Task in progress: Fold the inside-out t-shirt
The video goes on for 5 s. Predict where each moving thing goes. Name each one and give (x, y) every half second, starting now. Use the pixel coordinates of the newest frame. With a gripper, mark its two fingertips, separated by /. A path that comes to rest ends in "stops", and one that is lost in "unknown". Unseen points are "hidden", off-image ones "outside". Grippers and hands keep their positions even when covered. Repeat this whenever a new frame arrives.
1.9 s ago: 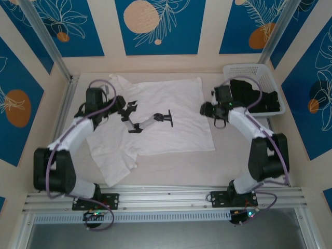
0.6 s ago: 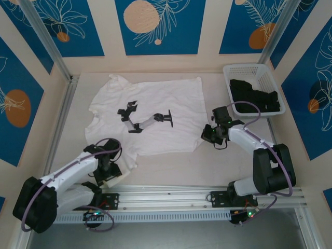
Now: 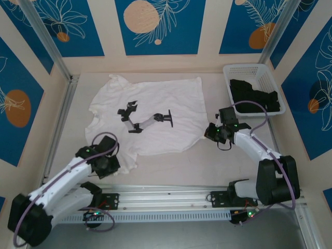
white t-shirt: (144, 120) (143, 108) (157, 119) (167, 125) (158, 115) stops
robot's left gripper: (114, 170)/(114, 170) (58, 104)/(58, 104) (18, 64)/(18, 64) (87, 54)/(87, 54) (111, 88)/(121, 87) (105, 116)/(116, 111) (110, 135)/(117, 132) (119, 124)/(123, 122) (103, 130)/(110, 125) (102, 122)/(109, 117) (104, 114)/(111, 109)
robot's right gripper: (207, 134)/(207, 134) (227, 98)/(227, 98) (271, 92)/(271, 92) (220, 69)/(220, 69) (199, 87)/(204, 88) (181, 111)/(188, 111) (185, 123)/(193, 123) (165, 130)/(172, 128) (131, 167)/(136, 158) (131, 170)/(131, 168) (121, 156)/(121, 156)

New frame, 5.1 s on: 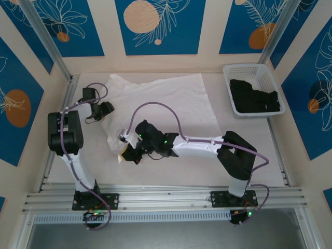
robot's left gripper: (105, 115)/(112, 110) (102, 113)/(109, 108) (101, 114)/(108, 109) (101, 114)/(108, 110) (100, 112)/(108, 107) (98, 116)/(105, 110) (102, 130)/(108, 124) (112, 120)/(114, 118) (104, 122)/(112, 117) (106, 136)/(111, 133) (111, 126)/(111, 126)
robot's right gripper: (121, 156)/(121, 156) (127, 157)/(127, 157) (128, 153)/(128, 153) (131, 140)/(131, 140) (127, 128)/(128, 128) (137, 134)/(137, 134) (146, 126)/(146, 126) (149, 125)/(149, 125) (156, 126)/(156, 126) (159, 127)/(159, 127) (159, 127)/(159, 127)

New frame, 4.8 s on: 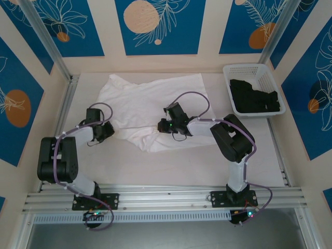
white t-shirt: (157, 113) (157, 113) (156, 113) (155, 118) (153, 120) (147, 119) stops
robot's left gripper: (111, 132)/(112, 132) (106, 120)/(107, 120) (100, 124)/(104, 122) (93, 122)/(101, 119) (100, 114)/(107, 112) (100, 99)/(107, 97) (99, 102)/(107, 98) (99, 141)/(108, 135) (100, 160)/(109, 152) (106, 172)/(114, 166) (112, 171)/(112, 171)
robot's right gripper: (159, 127)/(159, 127) (159, 127)/(159, 127) (152, 132)/(152, 132) (128, 167)/(128, 167) (131, 173)/(131, 173) (119, 172)/(119, 172) (128, 163)/(131, 158) (198, 137)/(206, 139) (210, 147)/(214, 149) (208, 146)/(209, 146) (208, 144)/(209, 144)

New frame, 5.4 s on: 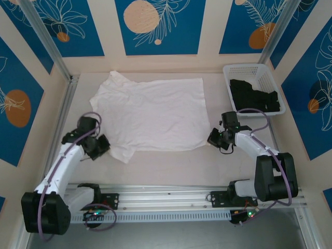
white t-shirt: (146, 117) (147, 106) (147, 105) (147, 104) (149, 104) (155, 109) (161, 113) (164, 115) stops
robot's left gripper: (107, 150)/(107, 150) (99, 114)/(99, 114) (102, 107)/(102, 107) (105, 96)/(105, 96) (104, 106)/(110, 101) (106, 121)/(112, 115) (120, 138)/(127, 134) (116, 137)/(124, 132) stops
robot's right gripper: (210, 141)/(210, 141) (207, 118)/(207, 118) (205, 112)/(206, 112) (204, 106)/(206, 107) (199, 107)/(204, 109) (200, 120)/(205, 122) (216, 133)/(221, 136) (173, 127)/(181, 122) (173, 119)/(180, 114) (182, 125)/(191, 119) (184, 122)/(192, 118)

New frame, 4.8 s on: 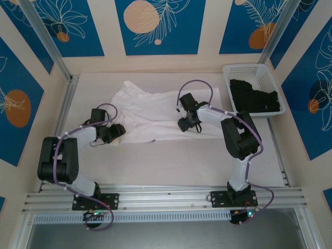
white t-shirt: (164, 115) (164, 115) (164, 115) (164, 115) (164, 115) (164, 115) (164, 115) (165, 117) (163, 123) (162, 126) (162, 126)
robot's left gripper: (117, 137)/(124, 132) (116, 137)/(123, 133) (119, 130)/(127, 126) (114, 130)/(121, 125) (112, 137)/(119, 132) (111, 138)/(118, 132) (107, 134)/(114, 128) (118, 133)/(125, 129) (110, 150)/(118, 144) (112, 113)/(120, 108) (115, 114)/(122, 108)
robot's right gripper: (184, 126)/(192, 121) (191, 112)/(196, 110) (188, 118)/(196, 115) (144, 128)/(151, 121) (138, 127)/(140, 123) (148, 108)/(150, 107) (166, 111)/(173, 111) (206, 128)/(213, 131) (204, 145)/(211, 149) (212, 106)/(221, 109) (216, 105)/(226, 106)

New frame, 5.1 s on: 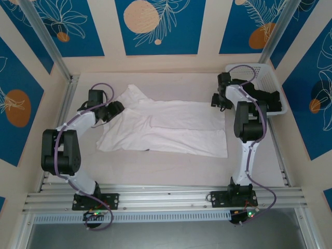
white t-shirt: (162, 126) (162, 126) (162, 126) (162, 126) (162, 126) (162, 126) (162, 126) (162, 129) (161, 134) stops
robot's left gripper: (115, 114)/(122, 109) (115, 113)/(123, 108) (115, 99)/(123, 94) (124, 88)/(131, 86) (128, 87)/(134, 86) (131, 84)/(131, 83) (129, 85)/(129, 85) (116, 88)/(116, 88) (110, 113)/(110, 113) (113, 131)/(113, 131) (114, 129)/(114, 129)
robot's right gripper: (216, 105)/(225, 106) (216, 104)/(221, 105) (216, 104)/(217, 104) (215, 104)/(215, 104) (214, 104)/(214, 104) (213, 104)/(214, 104) (214, 103)/(215, 103) (221, 106)/(221, 106) (224, 120)/(224, 120) (214, 130)/(223, 131) (144, 139)/(152, 132)

